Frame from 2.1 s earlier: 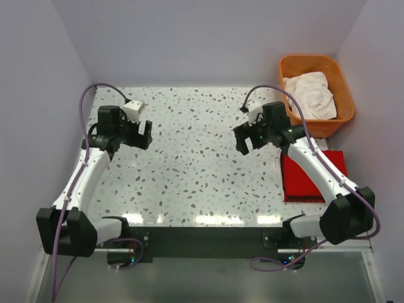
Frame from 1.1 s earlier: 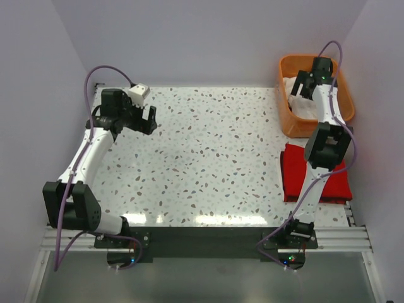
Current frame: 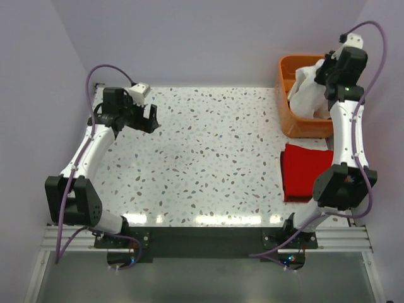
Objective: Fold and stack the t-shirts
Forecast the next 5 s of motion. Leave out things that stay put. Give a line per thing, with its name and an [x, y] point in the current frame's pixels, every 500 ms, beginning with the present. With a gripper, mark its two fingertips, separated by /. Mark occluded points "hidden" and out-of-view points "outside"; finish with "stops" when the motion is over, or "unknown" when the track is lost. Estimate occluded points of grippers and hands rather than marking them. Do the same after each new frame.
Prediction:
white t-shirt: [313, 92] [298, 60] [254, 62] [196, 142] [191, 149] [191, 149] [191, 150] [175, 163] [169, 166] stops
robot's left gripper: [139, 118]/[158, 125] [140, 116]/[159, 123] [120, 98]/[141, 102] [127, 124]/[144, 132] [135, 147]/[148, 155] [134, 121]/[146, 129] [139, 126]/[140, 127] [113, 176]/[113, 176] [107, 137]/[118, 144] [133, 120]/[141, 125] [158, 109]/[165, 116]
robot's right gripper: [319, 72]/[320, 72] [321, 18]/[322, 19] [230, 47]/[250, 36] [227, 137]/[241, 127] [234, 166]/[245, 158] [242, 177]/[249, 172] [251, 172]/[251, 172] [248, 166]/[255, 161] [239, 164]/[249, 158] [238, 161]/[246, 157] [240, 163]/[240, 163]

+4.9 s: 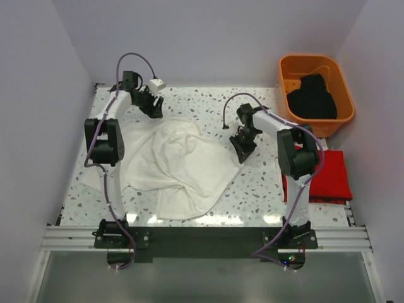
white t-shirt: [167, 166] [167, 166] [170, 166] [172, 167] [171, 172] [171, 172] [171, 172] [172, 170] [174, 167] [175, 164] [177, 138]
robot's left gripper: [156, 110]/[163, 116] [174, 114]/[178, 118] [175, 108]/[175, 108] [127, 151]/[127, 152] [120, 139]/[124, 148] [134, 127]/[140, 128] [138, 121]/[144, 122] [141, 124]/[147, 126] [144, 129]/[145, 129] [134, 99]/[134, 99] [102, 65]/[102, 65]
robot's right gripper: [240, 163]/[241, 163] [241, 163]/[241, 163] [253, 136]/[253, 136] [253, 175]/[253, 175] [252, 183]/[252, 183] [249, 178]/[249, 178] [250, 178]/[250, 178] [250, 177]/[250, 177] [250, 177]/[250, 177] [252, 145]/[252, 145] [254, 95]/[254, 95]

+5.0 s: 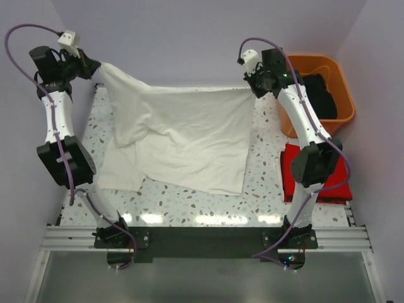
white t-shirt: [177, 136] [160, 93] [175, 104] [185, 144] [186, 156] [187, 151] [187, 151] [186, 150] [183, 149] [183, 149] [180, 145]
robot's left gripper: [100, 62]/[100, 62] [37, 37]/[37, 37] outside [69, 62]/[69, 62] [119, 95]/[119, 95] [125, 78]/[128, 79] [118, 98]/[127, 100] [121, 136]/[125, 136] [110, 123]/[114, 123] [120, 110]/[123, 111] [116, 108]/[118, 109]
robot's right gripper: [254, 91]/[254, 91] [282, 51]/[282, 51] [344, 34]/[344, 34] [265, 70]/[265, 70] [244, 103]/[244, 103] [246, 93]/[249, 90] [244, 111]/[254, 100] [249, 145]/[254, 139] [251, 146]/[255, 141] [252, 146]/[255, 142] [252, 147]/[254, 145]

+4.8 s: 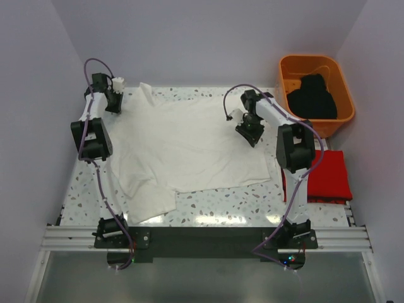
white t-shirt: [183, 149] [178, 141] [177, 141] [177, 141] [178, 145] [179, 150] [181, 166] [182, 168] stops
robot's left gripper: [118, 112]/[121, 113] [109, 98]/[117, 100] [109, 101]/[117, 106] [121, 163]/[125, 166] [118, 178]/[120, 181] [116, 144]/[119, 146] [112, 173]/[113, 174] [114, 103]/[122, 106] [126, 99]/[136, 101] [134, 101]/[143, 104] [131, 104]/[140, 108]
robot's right gripper: [253, 146]/[255, 144] [245, 138]/[247, 136] [249, 139]/[251, 136] [257, 166]/[258, 163] [257, 174]/[258, 171] [244, 152]/[245, 149] [250, 175]/[251, 173] [248, 121]/[252, 117] [246, 118]/[254, 112] [246, 121]/[253, 114] [246, 121]/[252, 115]

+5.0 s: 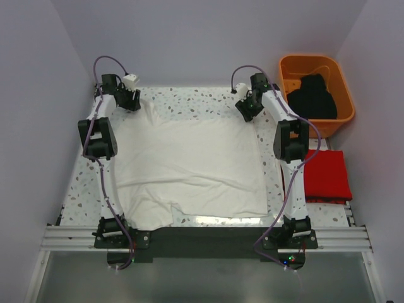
white t-shirt: [184, 168] [184, 167] [184, 167] [184, 167] [183, 165] [183, 163] [182, 167] [182, 173] [182, 177] stops
robot's left gripper: [131, 104]/[140, 108] [130, 105]/[140, 109] [131, 103]/[140, 106] [133, 107]/[140, 108] [138, 97]/[138, 97] [133, 90]/[133, 90] [128, 97]/[128, 97] [123, 121]/[123, 121] [126, 153]/[126, 153] [120, 141]/[120, 141] [122, 158]/[125, 160]
robot's right gripper: [246, 121]/[252, 115] [248, 119]/[248, 119] [248, 119]/[248, 119] [248, 119]/[248, 119] [248, 118]/[248, 118] [250, 111]/[250, 111] [253, 118]/[253, 118] [257, 131]/[257, 131] [256, 145]/[256, 145] [254, 140]/[254, 140] [256, 156]/[257, 150]

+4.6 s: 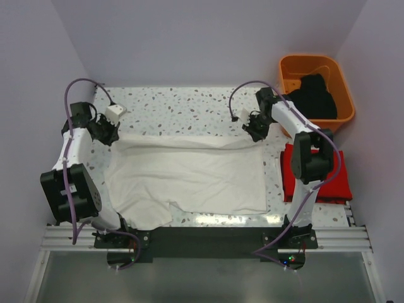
robot's left gripper: [119, 138]/[119, 138] [122, 159]/[125, 162] [129, 144]/[134, 148] [132, 151]/[136, 154] [117, 153]/[121, 155] [115, 155]/[120, 158] [116, 157]/[121, 159] [115, 159]/[119, 161] [118, 160]/[118, 160] [117, 159]/[117, 159] [115, 159]/[119, 160]
robot's right gripper: [255, 141]/[255, 141] [256, 157]/[257, 149] [251, 144]/[253, 140] [223, 139]/[226, 133] [166, 136]/[171, 132] [152, 144]/[158, 141] [152, 146]/[156, 143] [149, 149]/[153, 147] [149, 150]/[149, 149] stops

